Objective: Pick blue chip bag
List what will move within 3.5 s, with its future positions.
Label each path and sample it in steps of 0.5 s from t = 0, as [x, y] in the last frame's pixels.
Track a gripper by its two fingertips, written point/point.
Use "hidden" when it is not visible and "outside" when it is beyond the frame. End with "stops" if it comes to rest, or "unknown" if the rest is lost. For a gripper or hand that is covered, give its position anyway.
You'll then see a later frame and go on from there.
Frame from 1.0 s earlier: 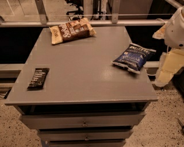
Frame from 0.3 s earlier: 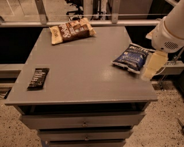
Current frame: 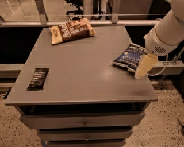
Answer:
blue chip bag: [134, 58] [134, 58] [132, 57] [130, 55] [127, 53] [116, 47] [104, 41] [97, 38]
robot gripper: [137, 77]/[145, 38] [131, 76]/[141, 45] [129, 71]/[138, 49] [129, 64]/[134, 51] [130, 57]/[131, 53] [120, 51]/[121, 46] [109, 45]/[111, 39] [103, 41]/[104, 35]

